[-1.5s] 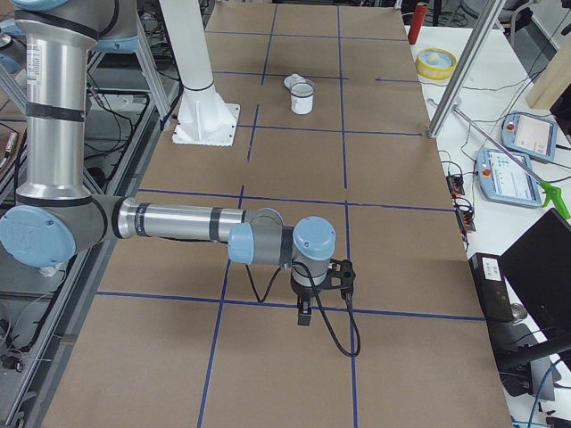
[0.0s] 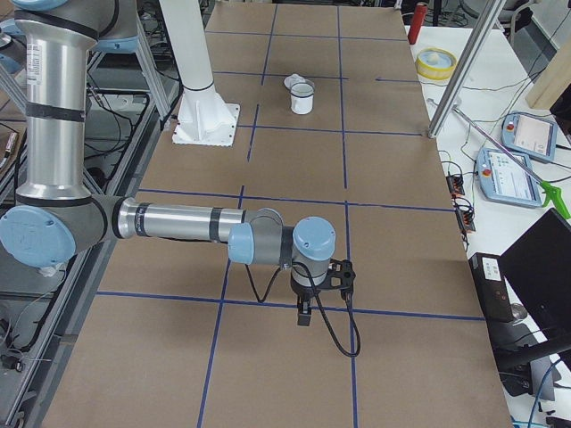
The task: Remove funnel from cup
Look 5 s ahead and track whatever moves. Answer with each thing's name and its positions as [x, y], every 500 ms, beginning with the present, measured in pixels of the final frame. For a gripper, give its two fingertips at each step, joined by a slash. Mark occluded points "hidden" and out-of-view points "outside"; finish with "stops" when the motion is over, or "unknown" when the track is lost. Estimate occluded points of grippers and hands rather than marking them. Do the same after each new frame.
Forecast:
clear glass funnel: [302, 91] [302, 91] [302, 91] [302, 91] [302, 91] [302, 91] [302, 91] [302, 91] [314, 68] [330, 53] [357, 65]
robot's left gripper: outside outside [344, 32]/[345, 37] [321, 67]/[325, 72] [302, 86]/[307, 95] [300, 91]/[304, 101] [300, 96]/[302, 99] [300, 94]/[300, 94] [309, 71]/[309, 71] [336, 48]/[337, 48] [364, 57]/[364, 57]

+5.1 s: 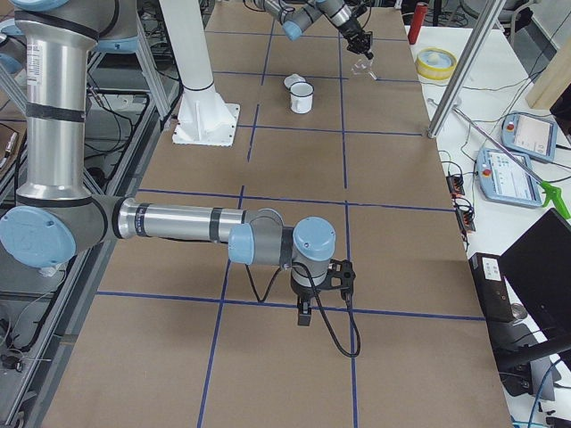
clear glass funnel: [363, 68] [365, 76] [366, 85] stops
robot's left gripper: [368, 62]/[369, 62] [377, 77]/[377, 76] [371, 82]/[372, 82] [366, 83]/[375, 79] [356, 71]/[366, 67] [338, 54]/[342, 57] [327, 41]/[329, 47] [309, 57]/[308, 64] [299, 69]/[298, 79] [297, 72]/[296, 82] [297, 73]/[296, 83]

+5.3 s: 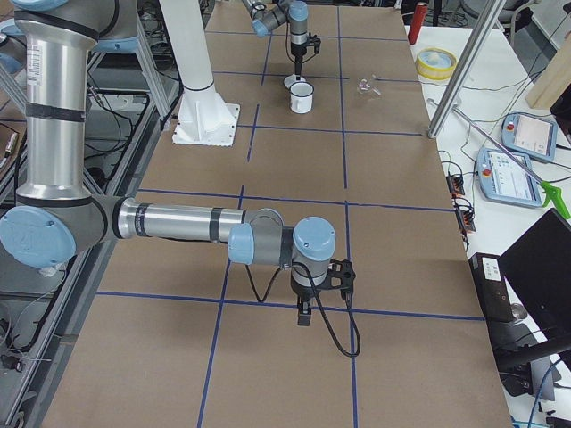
white lid with knob: [294, 82] [295, 81] [295, 81] [296, 80] [298, 75] [301, 70] [303, 71] [303, 77] [302, 81] stops
robot's left gripper: [297, 74]/[296, 84] [296, 75]/[295, 84] [295, 79]/[295, 83] [296, 77]/[295, 80] [296, 75]/[296, 78] [303, 65]/[303, 69] [303, 66]/[304, 70] [304, 73]/[305, 77] [304, 79]/[304, 83] stops

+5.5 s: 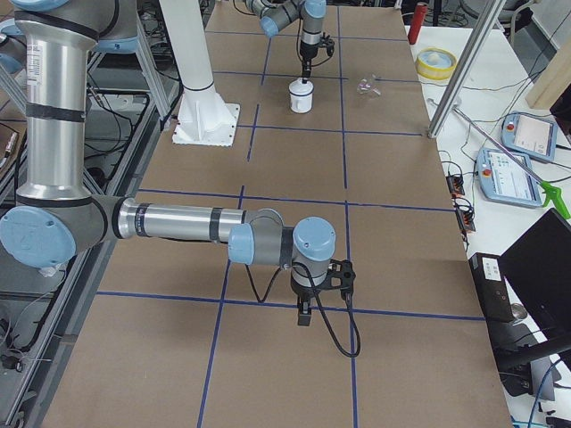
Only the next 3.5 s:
robot's left gripper: [301, 83]/[302, 86] [302, 75]/[303, 86] [322, 48]/[321, 58] [334, 10]/[330, 19] outside/[316, 1] outside outside outside

